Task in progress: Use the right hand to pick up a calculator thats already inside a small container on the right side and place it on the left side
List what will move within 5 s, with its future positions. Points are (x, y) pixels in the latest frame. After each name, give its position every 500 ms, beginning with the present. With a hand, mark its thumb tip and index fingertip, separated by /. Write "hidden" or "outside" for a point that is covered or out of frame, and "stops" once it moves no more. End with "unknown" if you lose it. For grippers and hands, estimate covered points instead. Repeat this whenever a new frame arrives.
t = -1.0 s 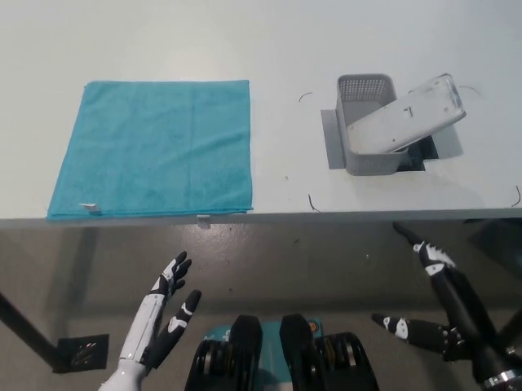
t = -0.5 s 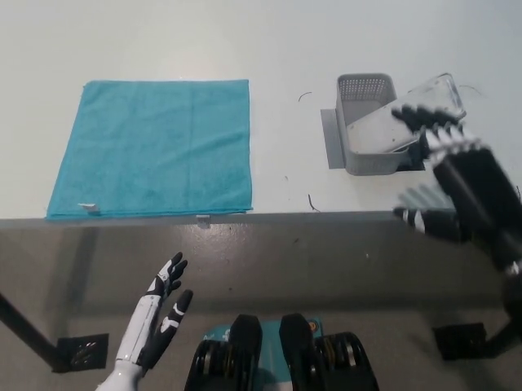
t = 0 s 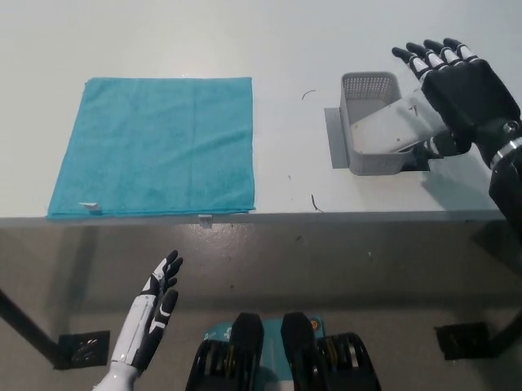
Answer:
white calculator: (407, 118) (405, 117) (405, 117) (405, 116) (414, 113) (417, 99) (414, 71) hidden (278, 8) (170, 42) (157, 79)
left hand: (173, 291)/(175, 251) (171, 292)/(174, 249) (171, 292)/(173, 249) (170, 296)/(173, 253) (172, 297)/(174, 256) (172, 296)/(175, 255) (172, 293)/(175, 252) (173, 291)/(175, 249) (174, 291)/(176, 250) (176, 294)/(178, 252) (179, 306)/(181, 264)
right hand: (414, 149)/(392, 51) (440, 166)/(407, 85) (435, 161)/(401, 83) (424, 155)/(388, 86) (417, 138)/(397, 94) (418, 120)/(402, 80) (420, 94)/(399, 52) outside (288, 25)/(274, 3) (184, 62)/(153, 21) (166, 99)/(140, 60)

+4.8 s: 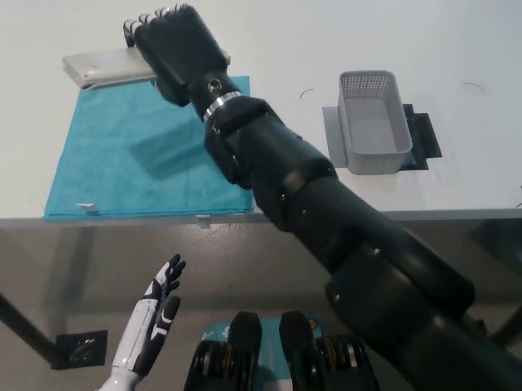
white calculator: (146, 64) (174, 103) (195, 129) (202, 135) (204, 146) (209, 160) (215, 166) stops
left hand: (177, 296)/(178, 254) (183, 320)/(185, 278) (188, 338)/(191, 295) (194, 344)/(193, 300) (202, 344)/(195, 300) (204, 342)/(198, 301) (200, 343)/(196, 299) (196, 344)/(196, 299) (196, 342)/(197, 299) (201, 339)/(199, 296) (201, 332)/(199, 288)
right hand: (157, 83)/(128, 43) (181, 122)/(159, 86) (199, 147)/(183, 114) (204, 151)/(190, 119) (209, 162)/(191, 117) (220, 179)/(197, 110) (220, 86)/(208, 22) (255, 67)/(255, 0) (285, 160)/(285, 63) (306, 281)/(313, 177) (359, 361)/(392, 244)

